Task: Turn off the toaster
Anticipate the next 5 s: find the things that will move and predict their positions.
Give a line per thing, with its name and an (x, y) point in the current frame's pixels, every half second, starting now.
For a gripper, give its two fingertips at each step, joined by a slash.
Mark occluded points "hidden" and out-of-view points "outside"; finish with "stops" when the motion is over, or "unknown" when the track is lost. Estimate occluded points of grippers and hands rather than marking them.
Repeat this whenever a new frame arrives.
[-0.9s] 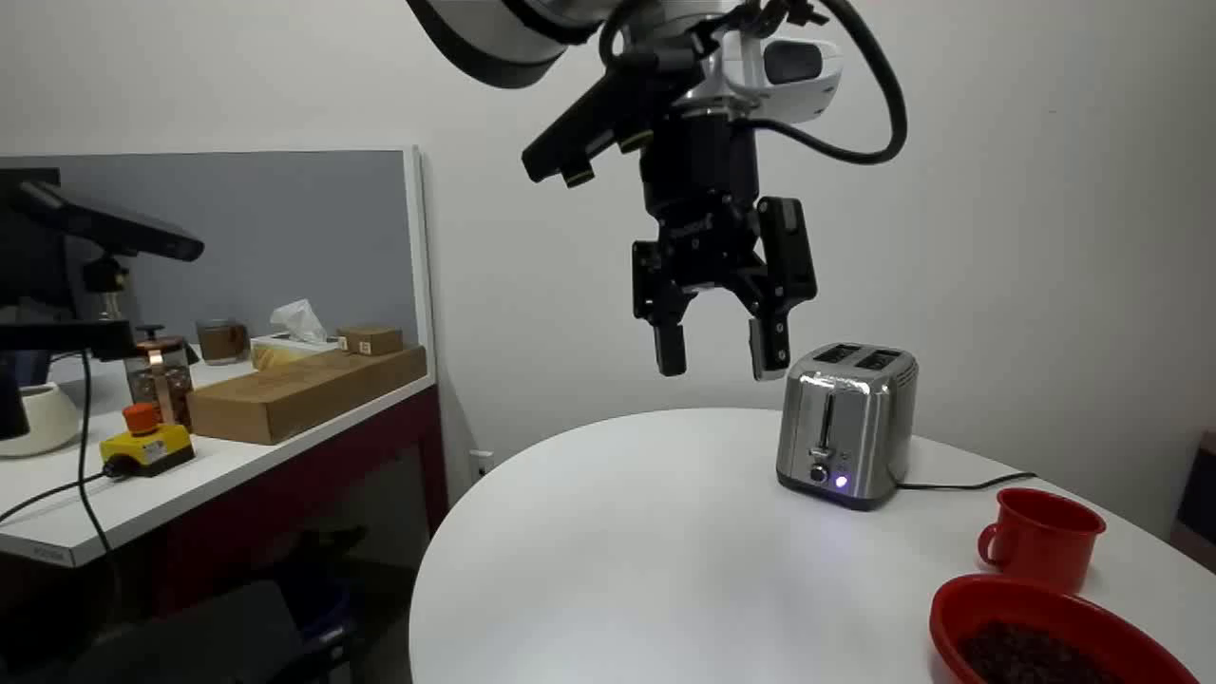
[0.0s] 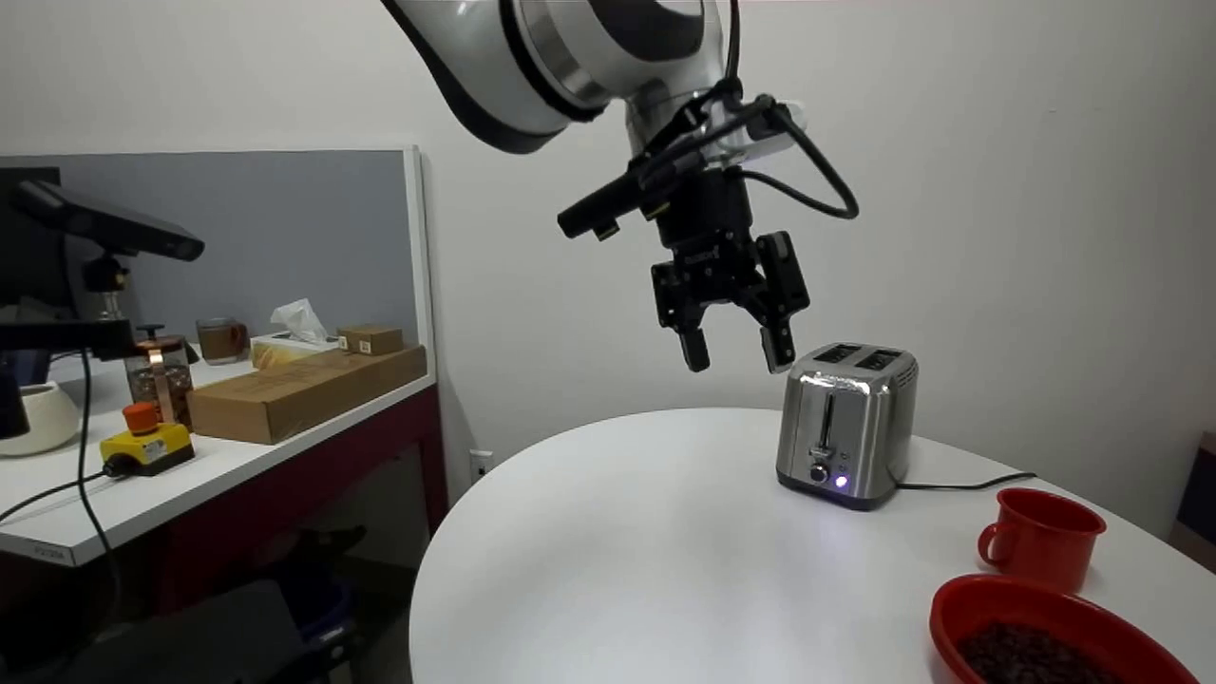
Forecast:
gripper: (780, 372)/(706, 371) (860, 437)/(784, 438) (889, 493)/(815, 483) (895, 511)/(824, 494) (903, 510)/(832, 492) (906, 516)/(836, 499) (906, 502)/(838, 485) (910, 497)/(843, 478) (880, 521)/(815, 498) (856, 538)/(792, 512) (815, 507)/(749, 478)

